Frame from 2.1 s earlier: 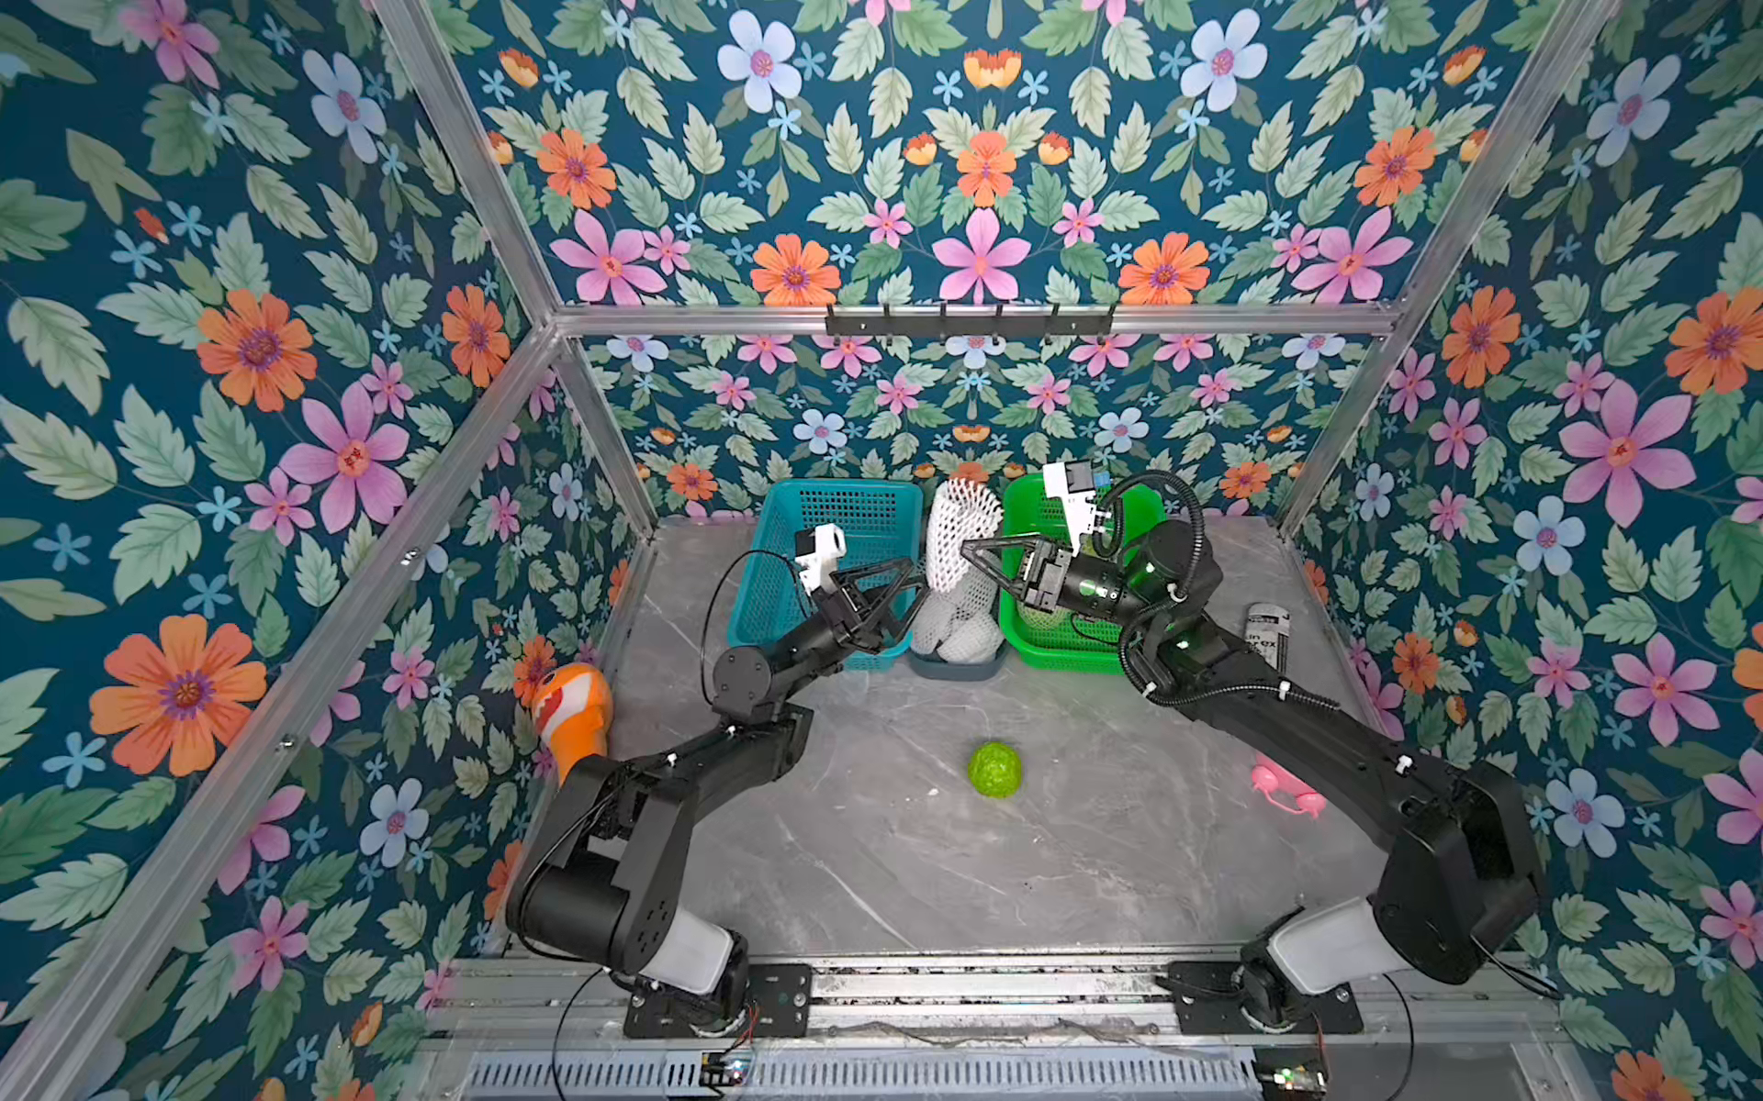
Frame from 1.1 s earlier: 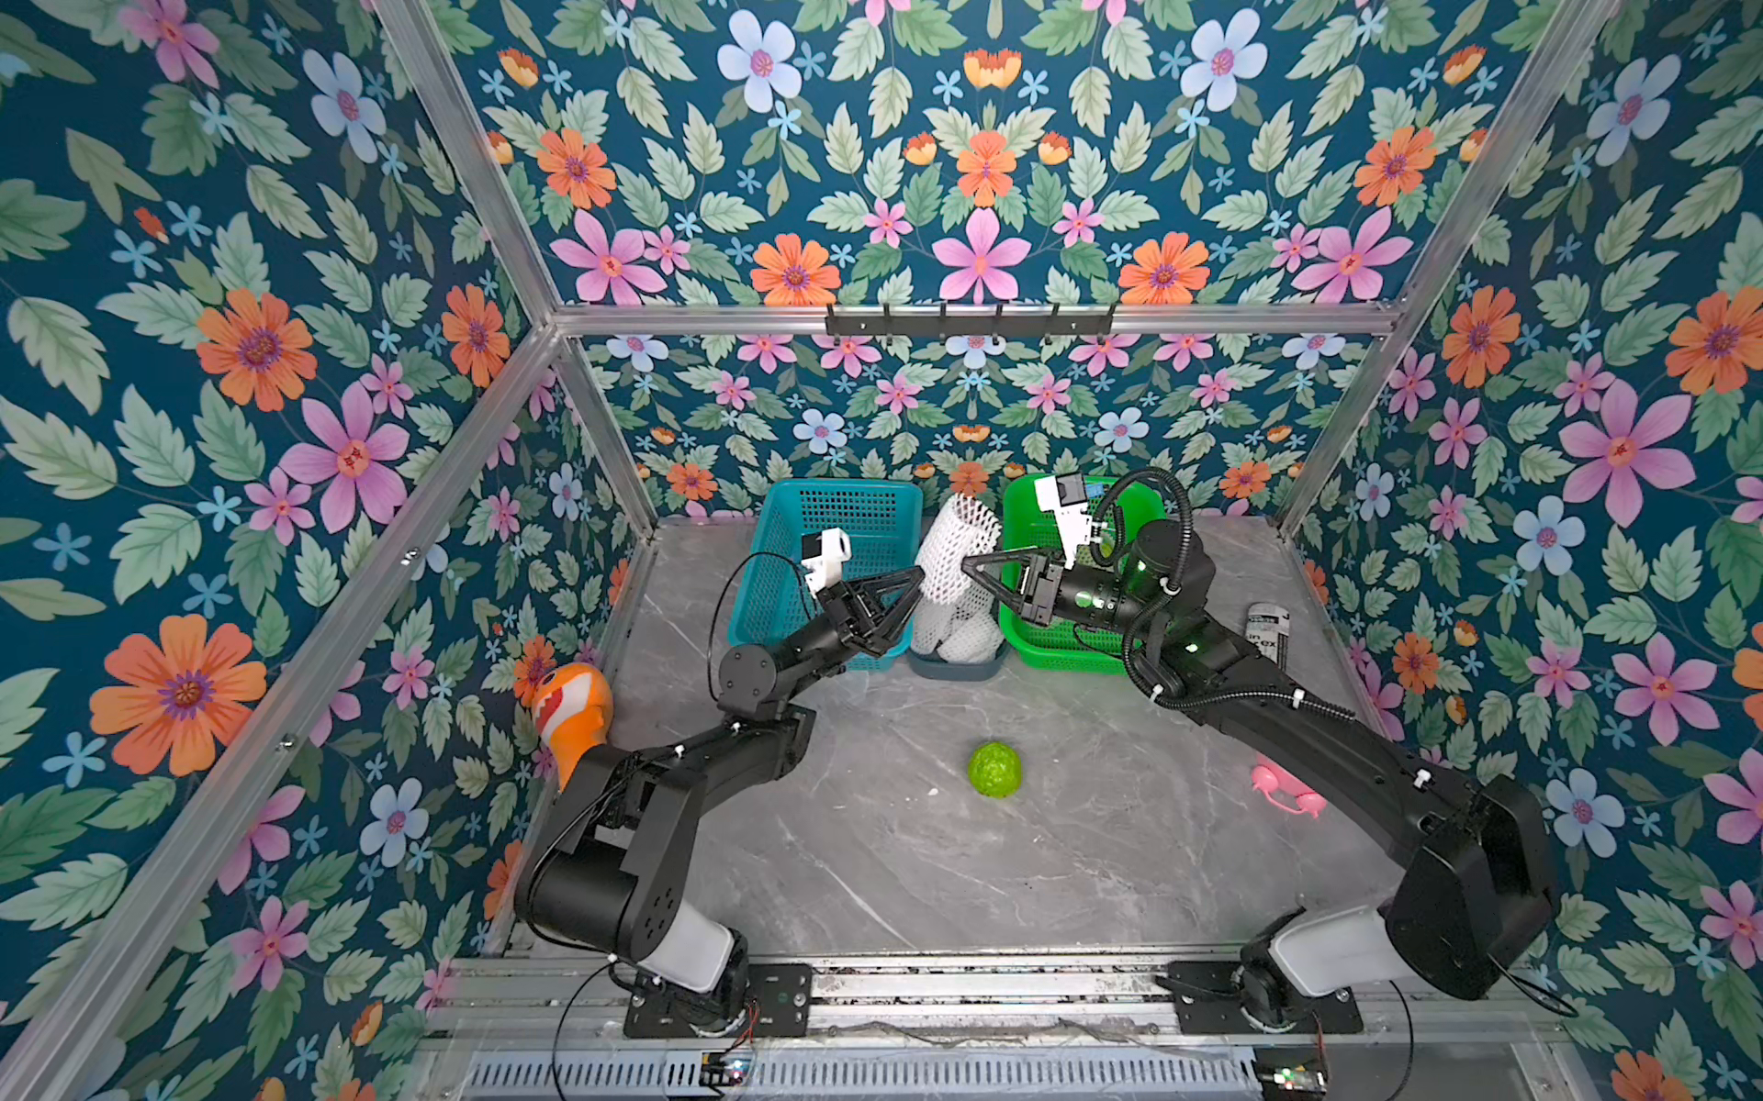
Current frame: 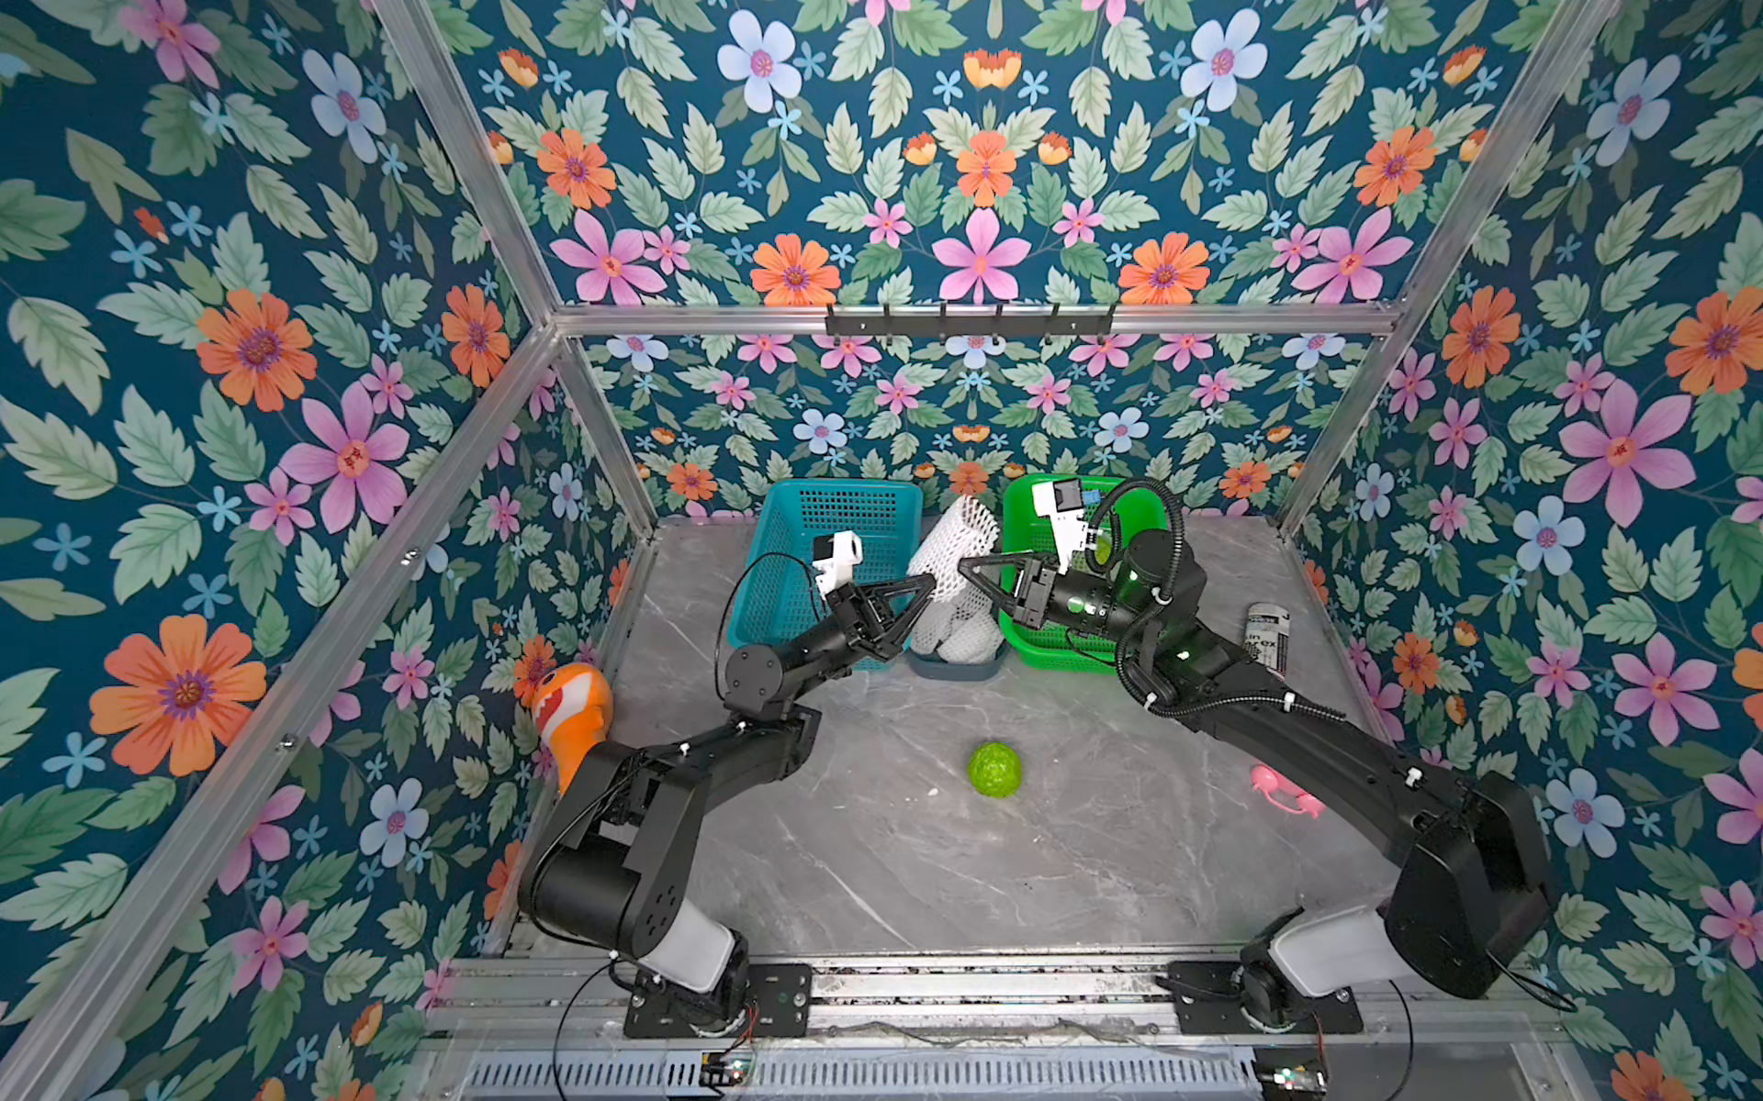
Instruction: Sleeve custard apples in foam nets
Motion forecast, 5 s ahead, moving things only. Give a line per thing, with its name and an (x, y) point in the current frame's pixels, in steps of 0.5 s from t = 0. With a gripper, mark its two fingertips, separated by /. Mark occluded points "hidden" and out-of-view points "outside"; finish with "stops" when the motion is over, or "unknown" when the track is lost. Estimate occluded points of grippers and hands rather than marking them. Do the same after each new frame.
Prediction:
left gripper: (934, 578)/(934, 586) (934, 578)/(934, 584) (931, 551)/(933, 560) (929, 537)/(932, 546) (931, 546)/(934, 554) (930, 554)/(933, 562) (929, 562)/(932, 570) (948, 585)/(948, 593) stops

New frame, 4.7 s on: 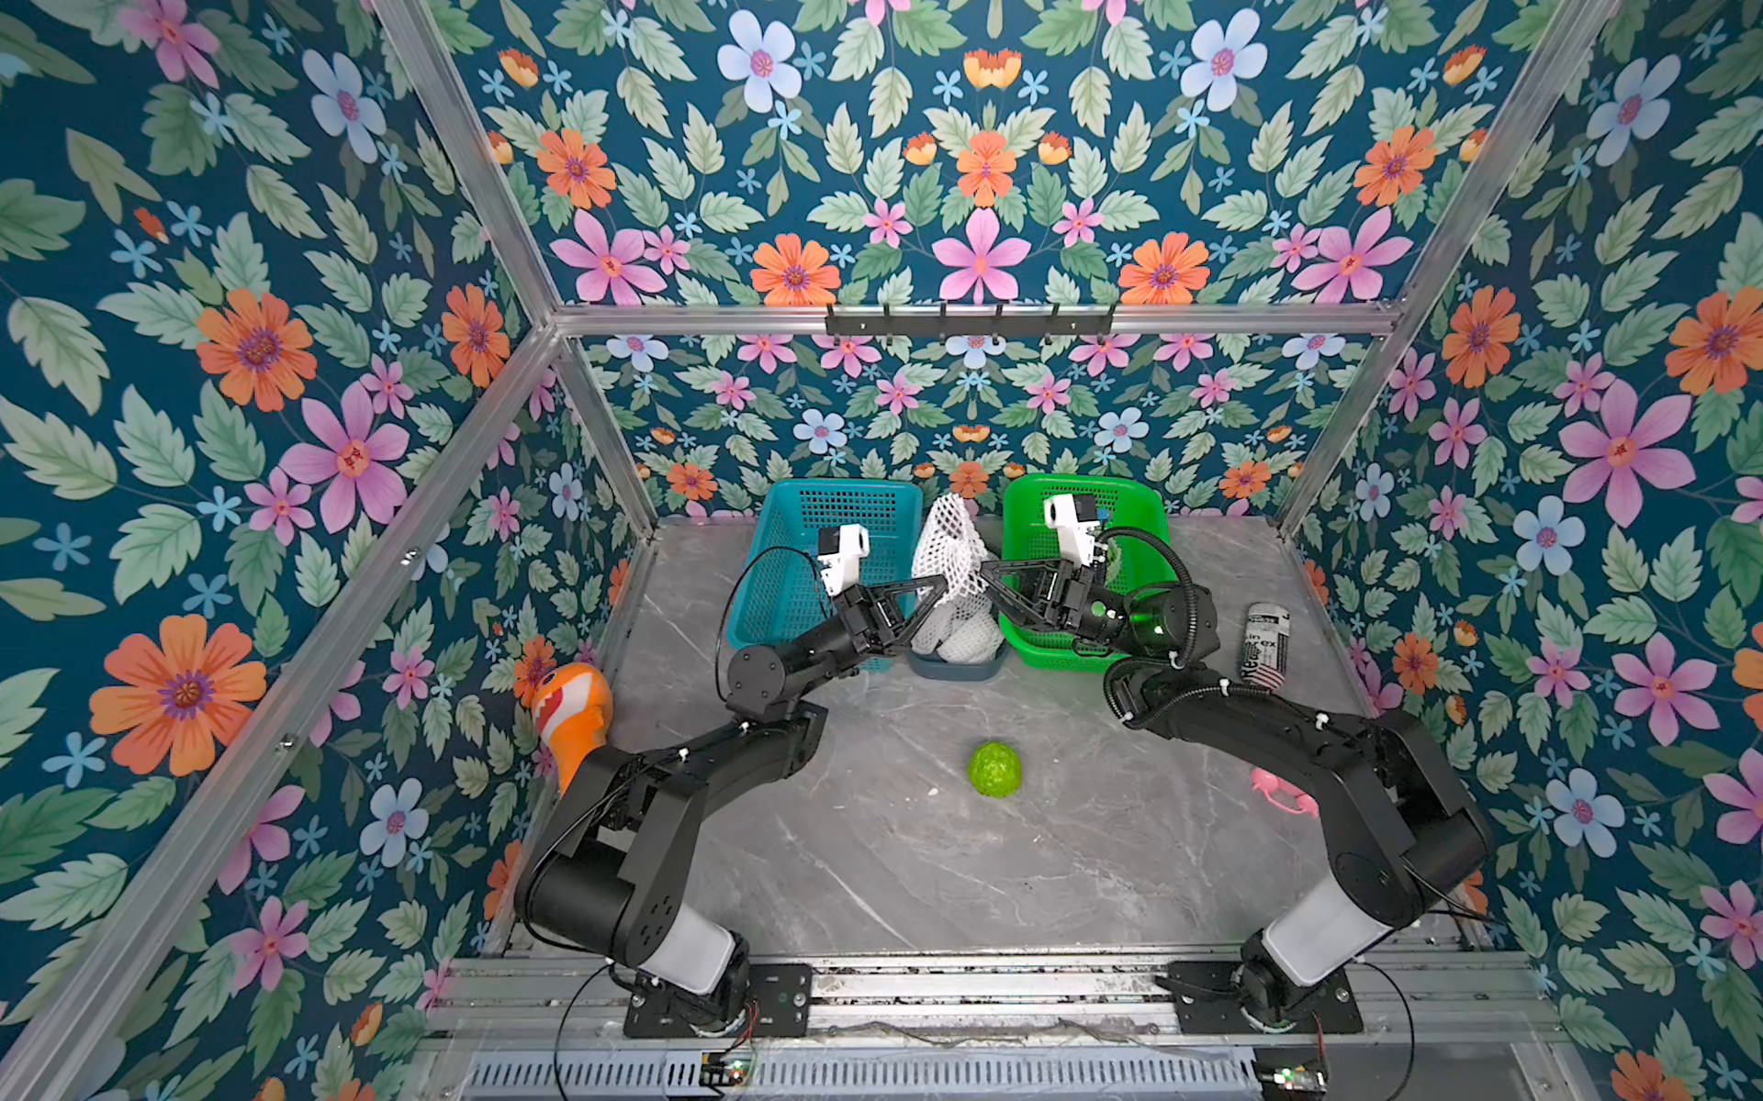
left gripper: (945, 578)/(948, 586) (943, 570)/(945, 578) (942, 563)/(945, 572) (944, 564)/(947, 572) (951, 566)/(954, 575) (942, 556)/(945, 575) (922, 551)/(927, 577) (889, 544)/(903, 576) (891, 551)/(907, 584) (904, 556)/(918, 587) (917, 554)/(931, 583)
right gripper: (978, 564)/(981, 578) (974, 560)/(970, 578) (972, 557)/(967, 576) (968, 552)/(967, 571) (973, 539)/(976, 559) (977, 543)/(978, 556) (974, 549)/(976, 558) (972, 553)/(975, 563) (956, 555)/(959, 564) stops

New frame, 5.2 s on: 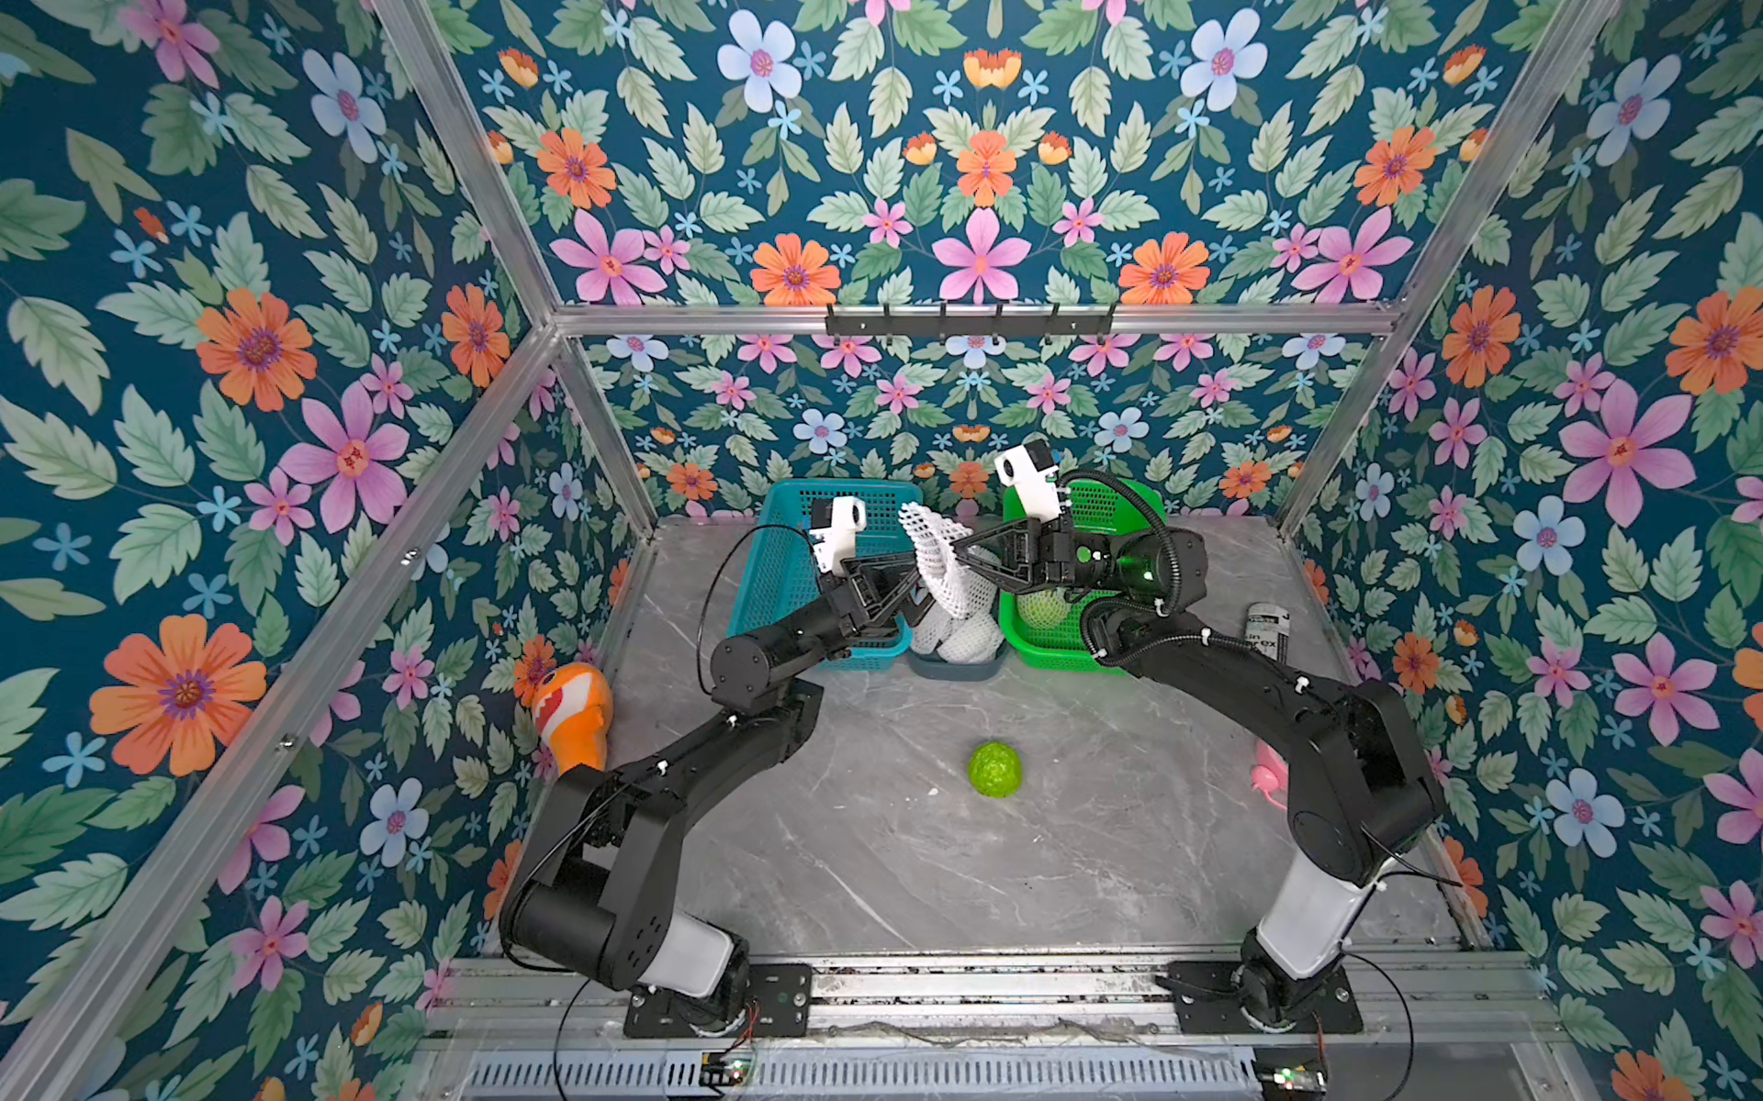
white foam net: (945, 559) (948, 553) (955, 557) (961, 560) (964, 562) (970, 556) (970, 556) (967, 556) (984, 593) (1003, 633) (1000, 672)
left gripper: (923, 553)/(937, 581) (928, 559)/(931, 575) (934, 566)/(936, 580) (940, 573)/(940, 584) (945, 578)/(945, 586) (942, 578)/(945, 589) (950, 581)/(950, 589) (945, 581)/(945, 592) (958, 617)/(958, 626) (972, 655)/(972, 663) (971, 689)/(971, 697)
right gripper: (950, 542)/(953, 550) (961, 537)/(964, 548) (972, 542)/(974, 553) (982, 548)/(985, 559) (981, 545)/(983, 556) (986, 548)/(989, 559) (992, 550)/(995, 562) (992, 545)/(995, 556) (1012, 592)/(1012, 603) (1033, 641)/(1030, 652) (1030, 675)/(1028, 686)

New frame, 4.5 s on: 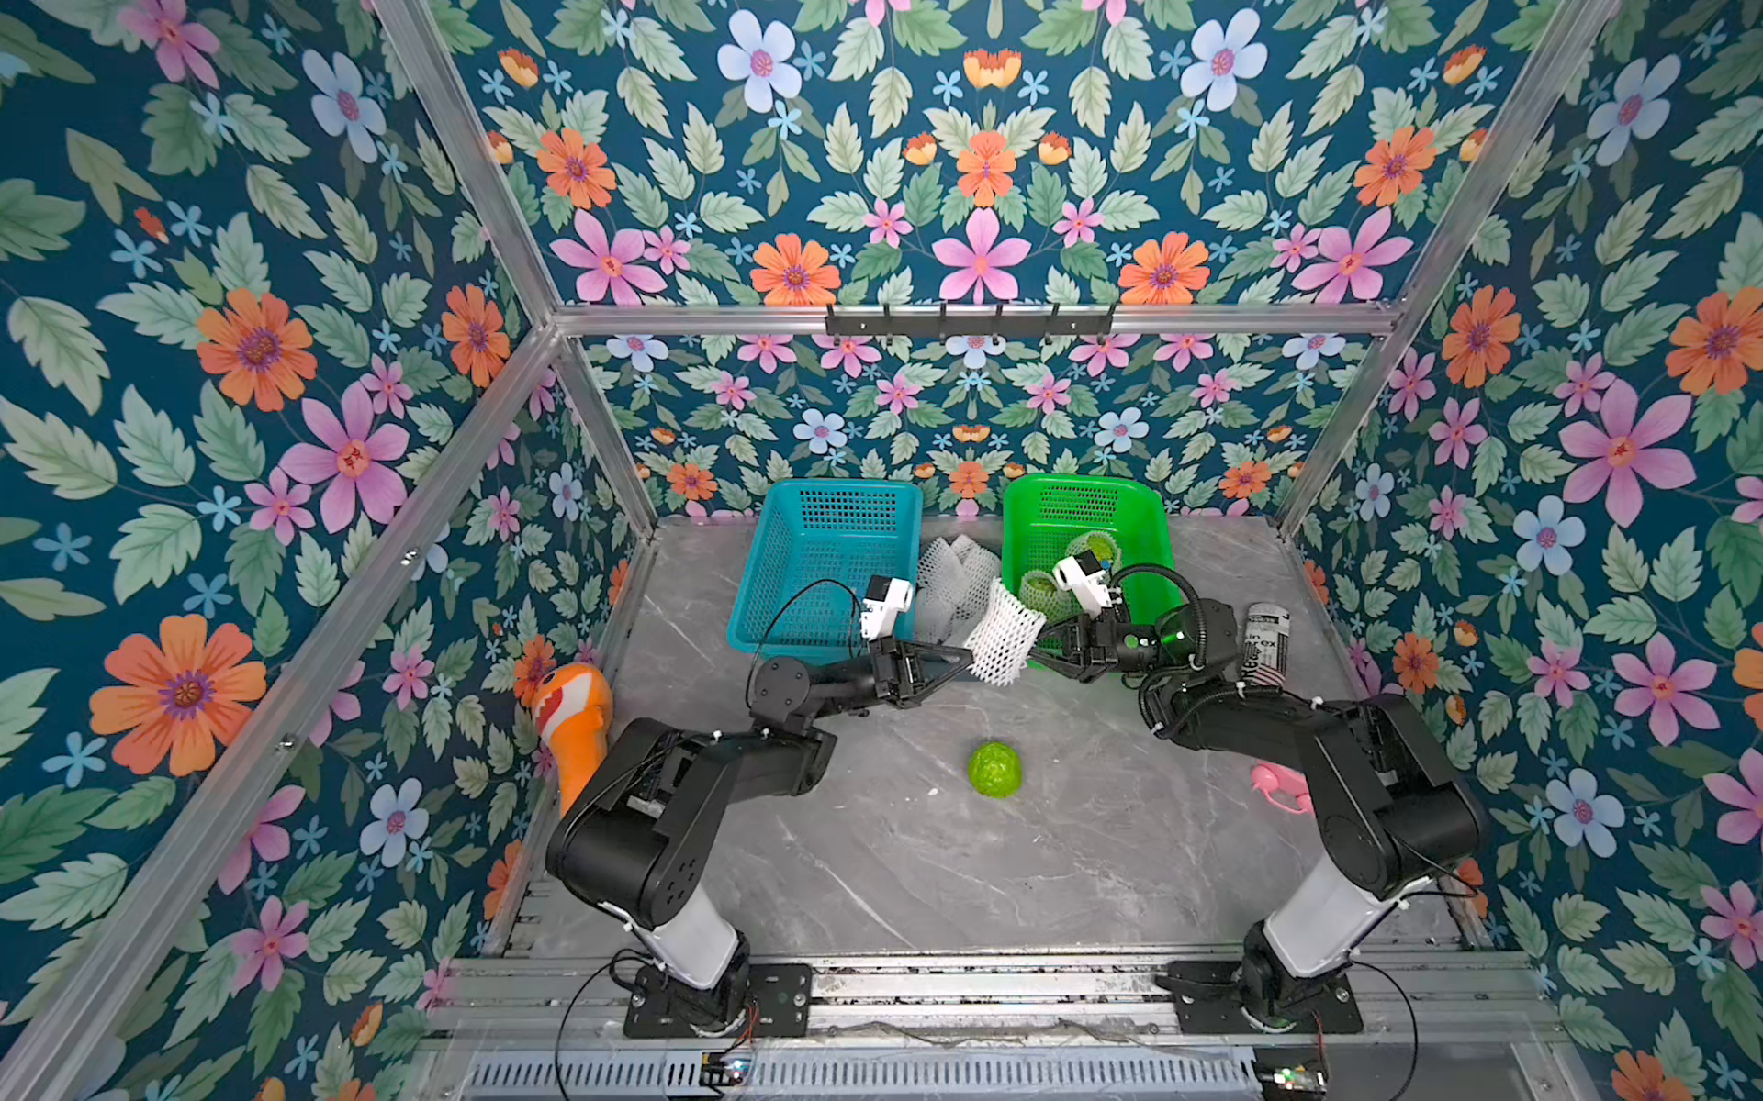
white foam net: (1003, 633) (1000, 674) (998, 716) (997, 739) (997, 754) stops
left gripper: (972, 655)/(972, 663) (971, 692)/(971, 700) (970, 728)/(970, 736) (969, 751)/(969, 759) (967, 768)/(967, 776) stops
right gripper: (1033, 641)/(1030, 652) (1029, 678)/(1028, 689) (1026, 714)/(1026, 725) (1025, 737)/(1025, 747) (1025, 754)/(1025, 763) stops

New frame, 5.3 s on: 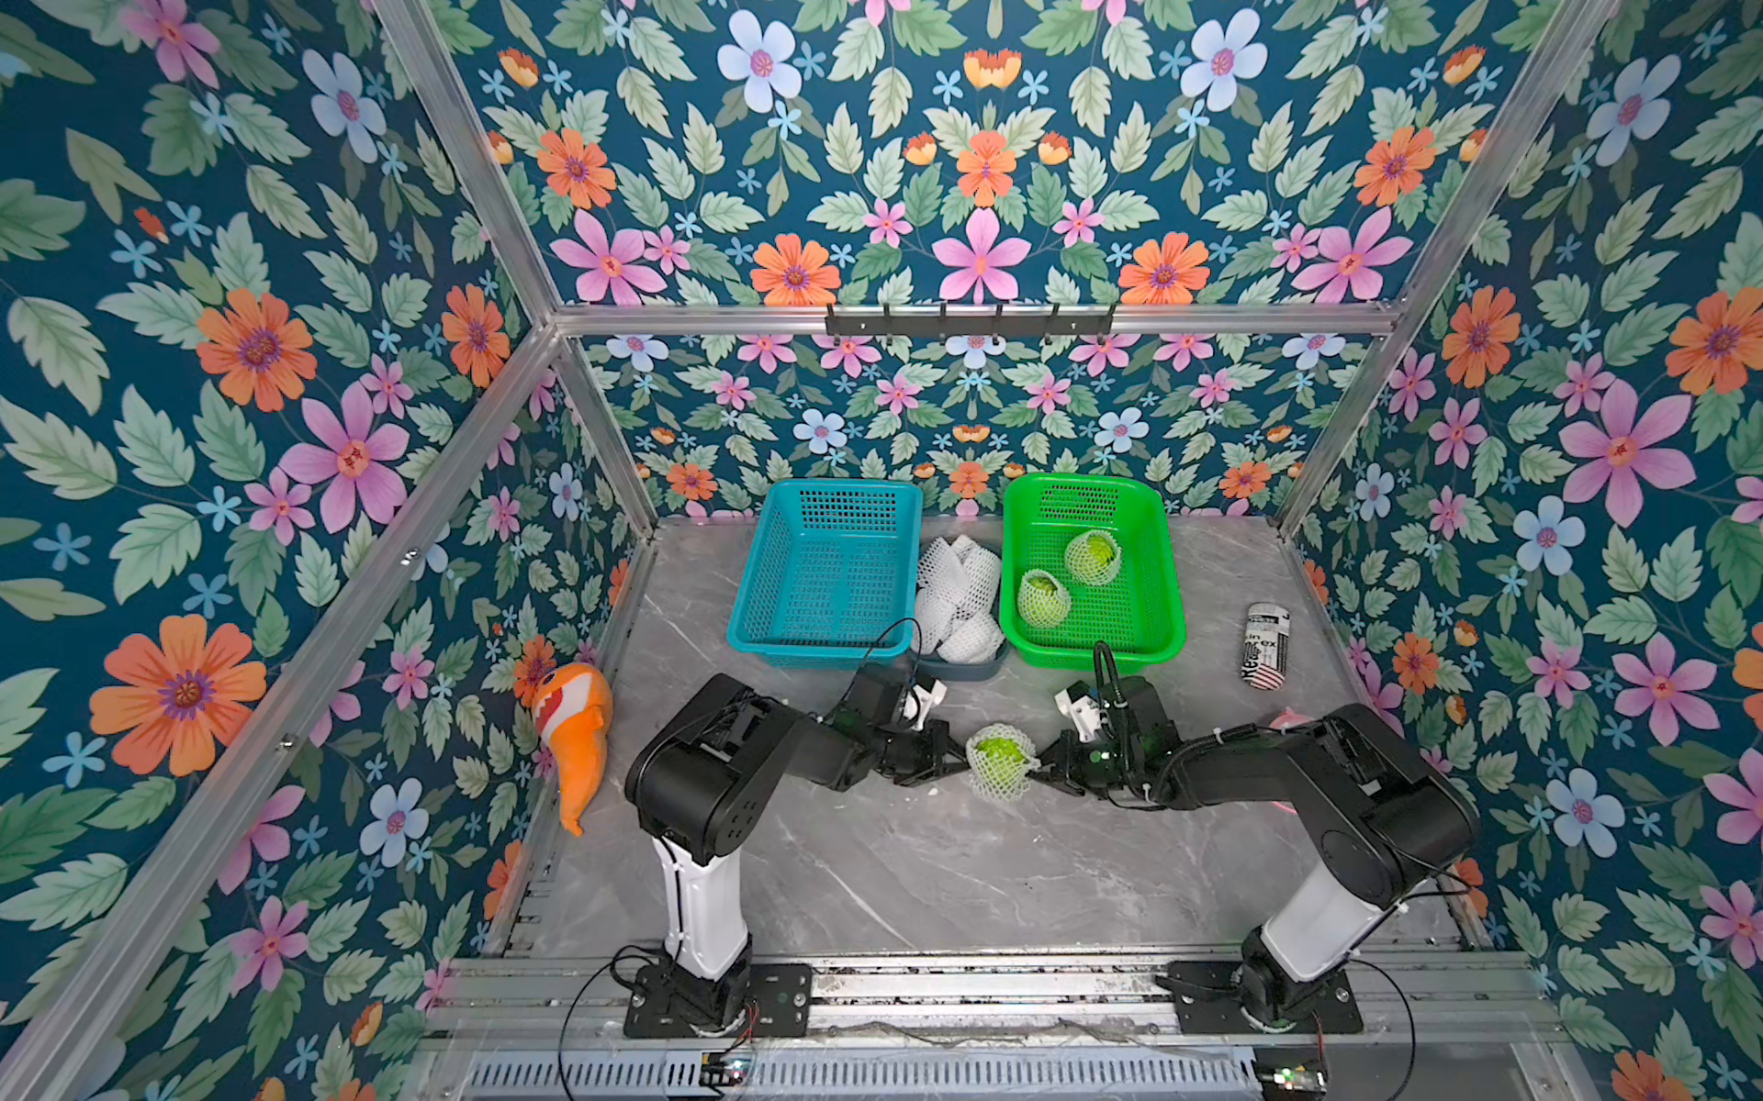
left gripper: (972, 760)/(970, 768) (972, 739)/(967, 750) (949, 727)/(944, 738) (986, 724)/(978, 735) (1014, 729)/(1003, 743) (1019, 720)/(1008, 736) (1021, 717)/(1009, 734) (1018, 721)/(1005, 738) (1015, 725)/(1002, 742) (1012, 732)/(997, 750) (1011, 733)/(993, 754)

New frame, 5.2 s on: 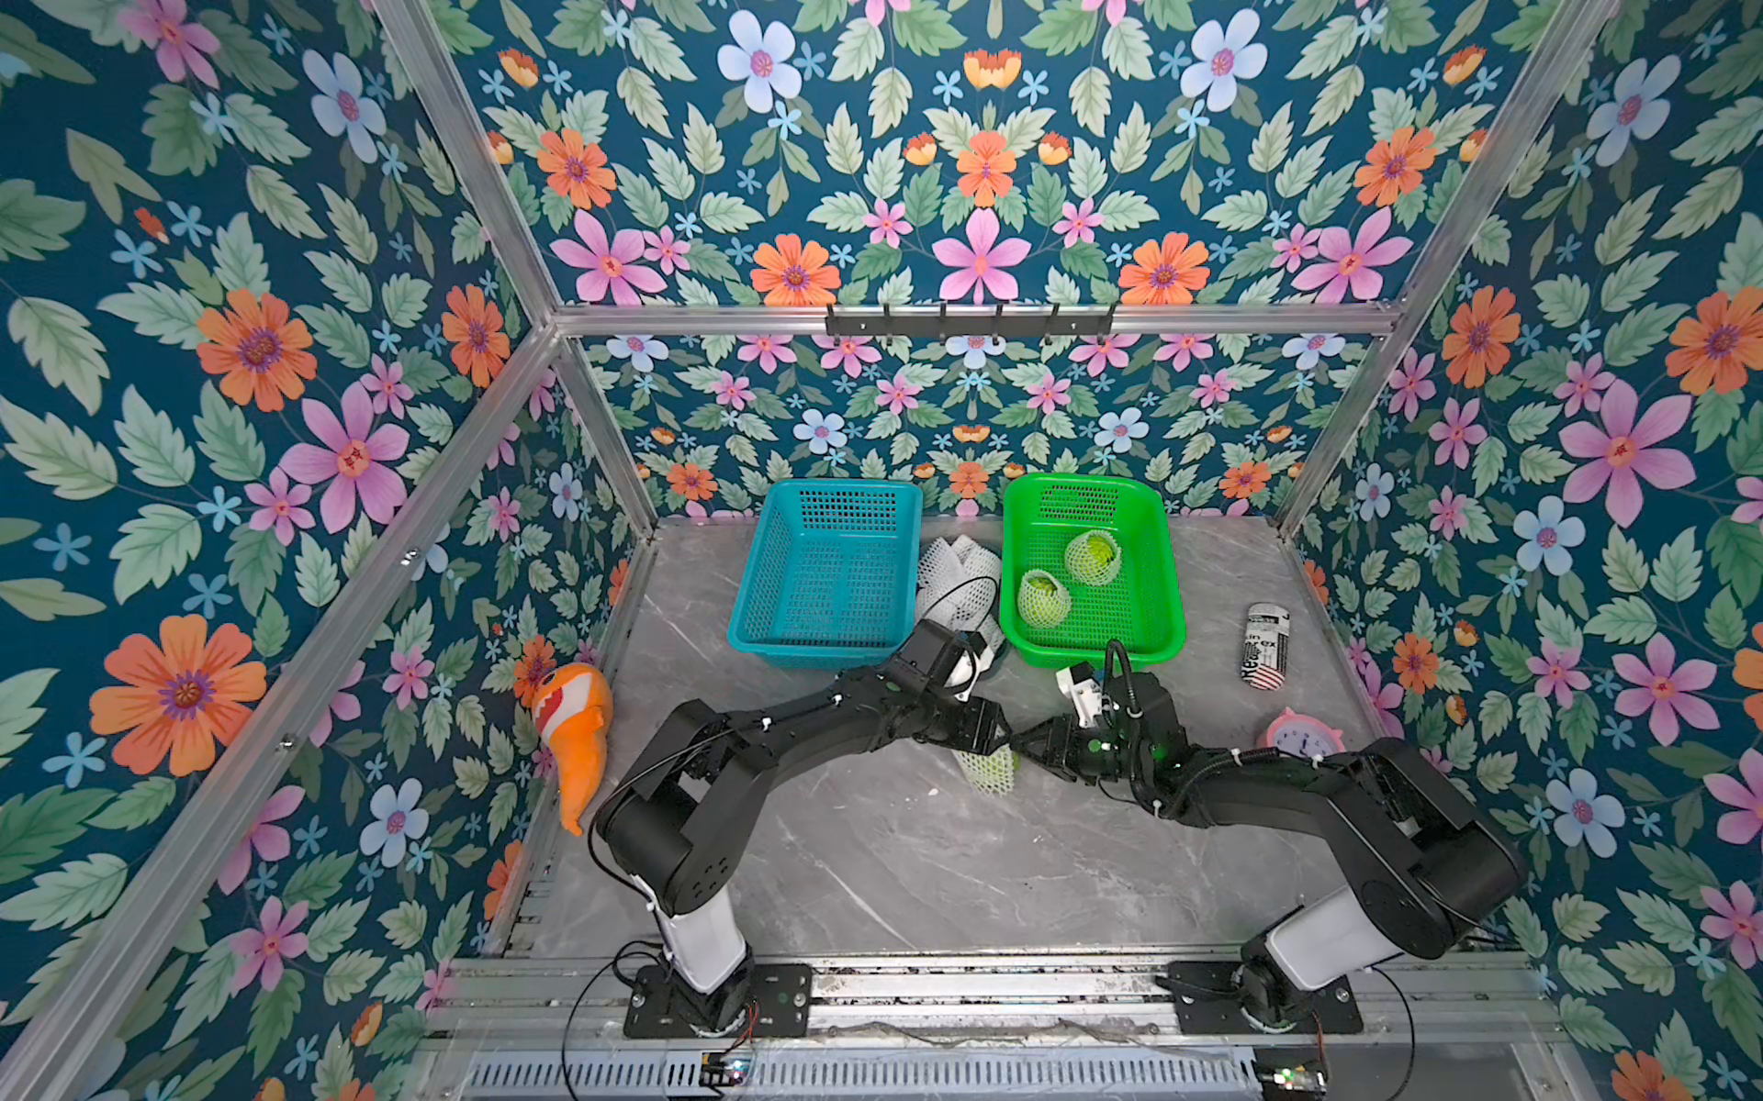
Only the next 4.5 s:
right gripper: (1008, 738)/(1011, 746) (1008, 743)/(1011, 751) (1007, 747)/(1010, 755) (1005, 751)/(1008, 760) (1009, 754)/(1012, 763) (1013, 757)/(1016, 766) (1016, 760)/(1019, 768) (1013, 763)/(1015, 771) (1007, 767)/(1009, 775) (1000, 773)/(1003, 782)

